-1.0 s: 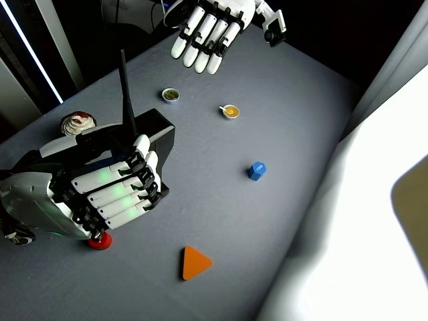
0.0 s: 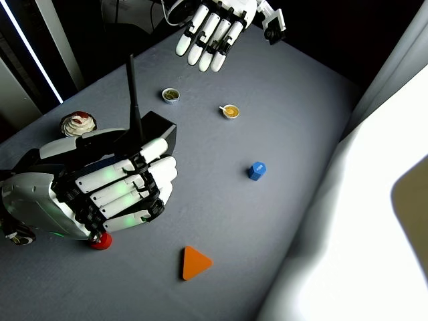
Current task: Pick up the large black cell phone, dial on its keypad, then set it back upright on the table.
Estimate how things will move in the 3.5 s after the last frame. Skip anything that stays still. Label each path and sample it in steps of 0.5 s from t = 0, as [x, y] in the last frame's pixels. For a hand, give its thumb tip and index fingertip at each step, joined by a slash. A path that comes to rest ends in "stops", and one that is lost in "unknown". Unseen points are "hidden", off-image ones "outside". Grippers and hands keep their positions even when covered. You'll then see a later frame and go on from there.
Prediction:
large black cell phone: [139, 160] [140, 162] [141, 165] [141, 169] stops
left robot hand: [128, 135]/[164, 144] [128, 138]/[167, 151] [128, 138]/[169, 158] [123, 133]/[170, 162] [113, 120]/[169, 169] [101, 105]/[166, 179] [79, 95]/[155, 198] [20, 60]/[123, 185]

